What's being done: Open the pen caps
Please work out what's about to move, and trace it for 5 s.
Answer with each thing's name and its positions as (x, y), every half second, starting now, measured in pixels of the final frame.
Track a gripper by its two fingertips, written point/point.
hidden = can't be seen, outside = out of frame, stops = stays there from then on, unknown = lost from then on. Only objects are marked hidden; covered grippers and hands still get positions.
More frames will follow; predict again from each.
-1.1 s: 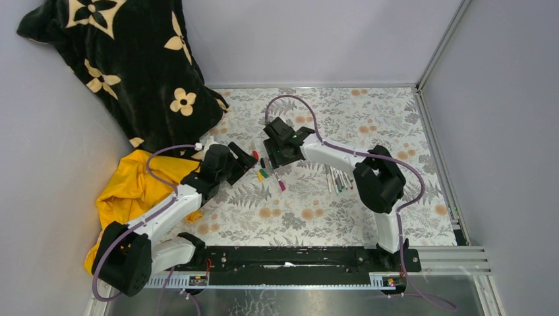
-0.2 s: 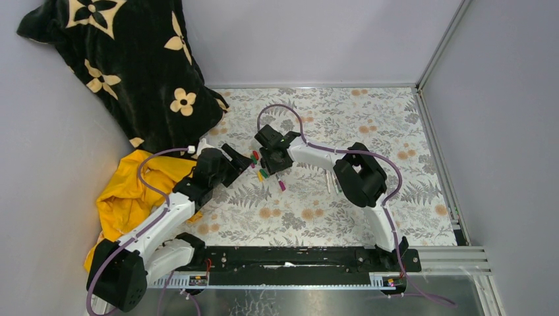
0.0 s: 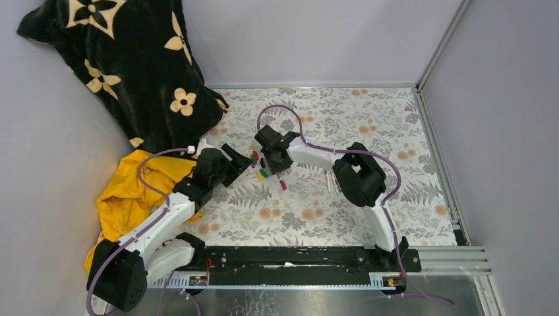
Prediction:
white pen: (277, 172) (278, 171) (277, 160) (277, 156) (278, 157) (278, 158) (279, 158) (280, 158) (282, 159) (287, 160) (288, 161)
magenta pen cap: (283, 184) (284, 183) (281, 173) (279, 171) (281, 173) (282, 174) (283, 175) (284, 175) (285, 176) (289, 179) (290, 180)
robot's left gripper: (240, 172)/(251, 161) (241, 176)/(252, 165) (259, 174)/(268, 166) (274, 173)/(280, 168) (279, 174)/(284, 169) (284, 173)/(288, 170) (286, 172)/(287, 171) (286, 172)/(287, 171) (290, 174)/(290, 174) (294, 177)/(294, 177) (294, 178)/(295, 177)
robot's right gripper: (275, 172)/(279, 170) (277, 171)/(277, 171) (277, 151)/(277, 151) (276, 155)/(276, 155) (276, 155)/(276, 155) (277, 156)/(277, 156) (278, 155)/(278, 155) (279, 155)/(279, 155) (280, 157)/(281, 157) (279, 158)/(284, 158) (284, 157)/(284, 157)

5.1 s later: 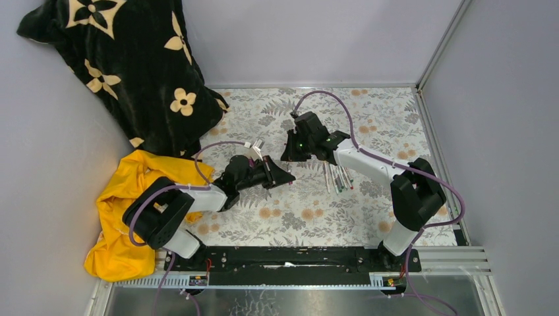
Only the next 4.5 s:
white pen: (288, 161) (293, 161) (294, 155) (295, 117) (311, 150) (316, 167) (318, 175) stops
magenta pen cap: (290, 180) (296, 181) (297, 176) hidden hidden (259, 179) stops
robot's left gripper: (295, 178)/(296, 178) (301, 183)/(302, 182) (301, 175)/(302, 174) (310, 208)/(310, 208) (273, 179)/(274, 178) (250, 180)/(256, 174) (247, 176)/(257, 165) (241, 177)/(254, 165) (234, 160)/(251, 146) (220, 151)/(239, 139)
robot's right gripper: (285, 158)/(285, 158) (292, 162)/(292, 162) (292, 153)/(292, 153) (293, 108)/(293, 108) (308, 143)/(308, 143) (317, 164)/(317, 164) (317, 168)/(323, 167) (315, 164)/(325, 163) (310, 149)/(333, 146) (333, 144)/(359, 145)

